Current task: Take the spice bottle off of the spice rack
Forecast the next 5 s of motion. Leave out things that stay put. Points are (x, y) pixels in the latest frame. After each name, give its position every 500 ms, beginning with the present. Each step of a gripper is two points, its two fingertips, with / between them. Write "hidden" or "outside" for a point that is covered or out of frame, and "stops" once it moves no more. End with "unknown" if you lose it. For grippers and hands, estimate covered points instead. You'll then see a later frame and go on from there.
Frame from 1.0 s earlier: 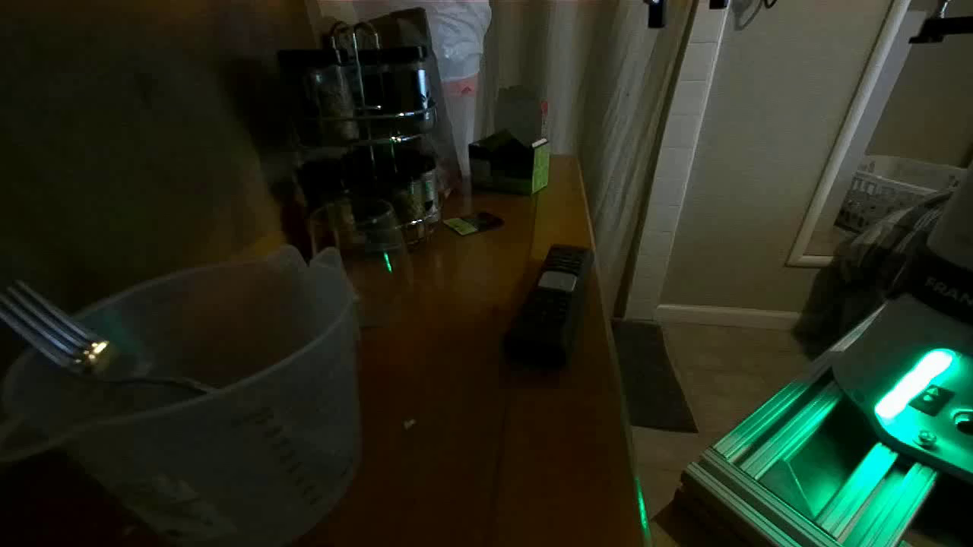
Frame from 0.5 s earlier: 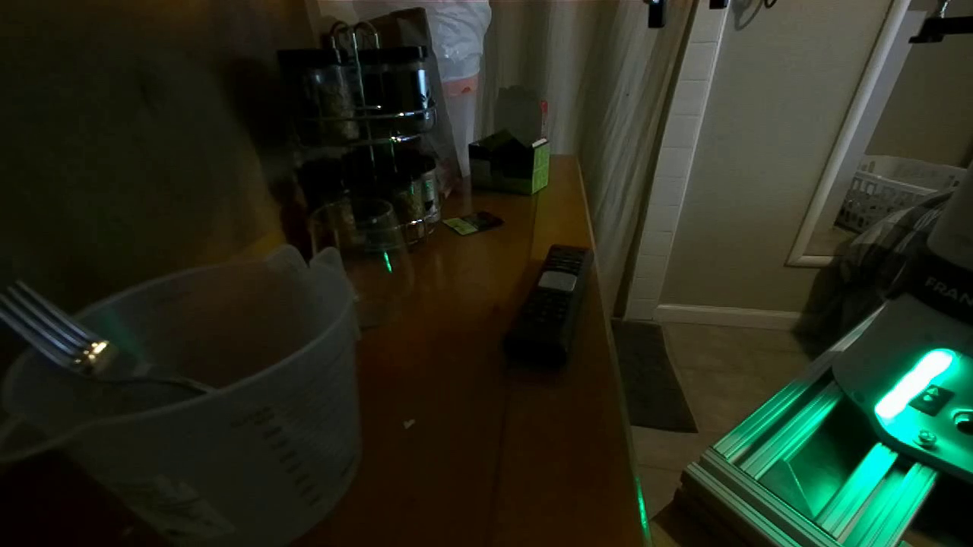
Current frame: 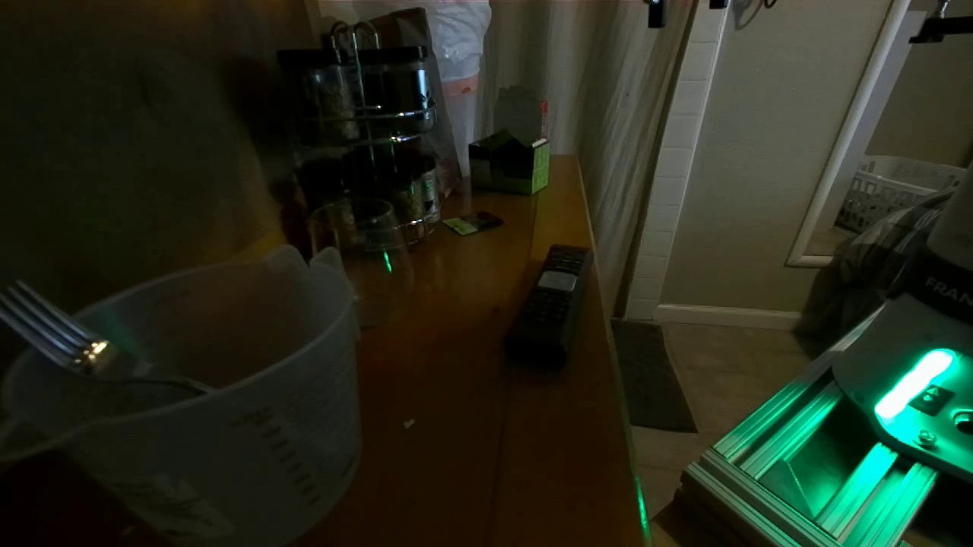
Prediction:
spice bottle with black lid: (407, 90) (407, 90) (407, 90) (407, 90) (407, 90) (407, 90) (407, 90) (407, 90) (422, 81) (457, 59) (491, 70)
black robot gripper: (655, 26)/(718, 8) outside outside outside (435, 27)/(477, 21) (422, 35)/(464, 35) (401, 47)/(442, 59) (396, 55)/(434, 69) (410, 52)/(445, 63) (444, 33)/(477, 41) (475, 47)/(509, 53)

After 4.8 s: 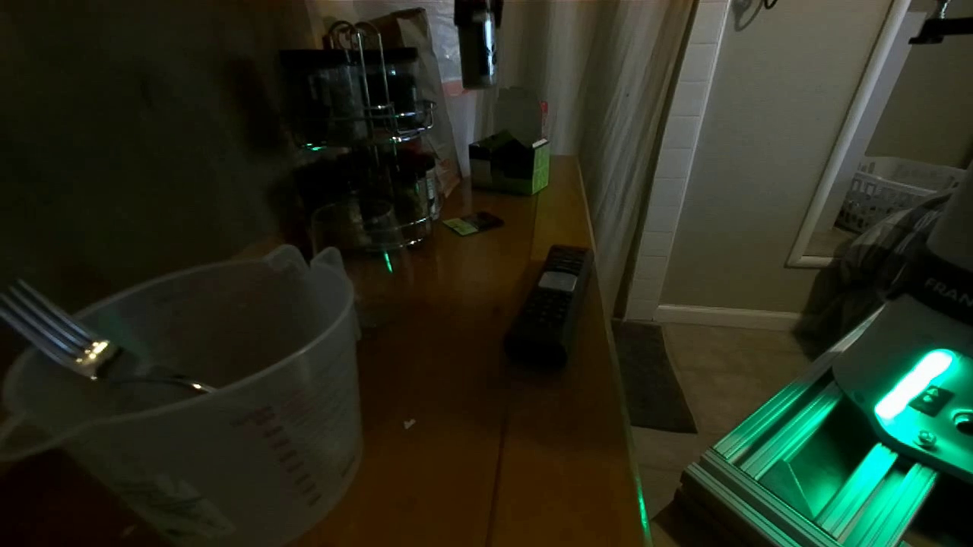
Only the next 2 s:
spice bottle with black lid: (479, 46) (508, 107) (534, 163) (538, 178) (541, 193)
black robot gripper: (464, 21)/(497, 27) (491, 85)/(526, 91) (516, 142)/(552, 148) (517, 156)/(556, 160) (518, 170)/(559, 173)

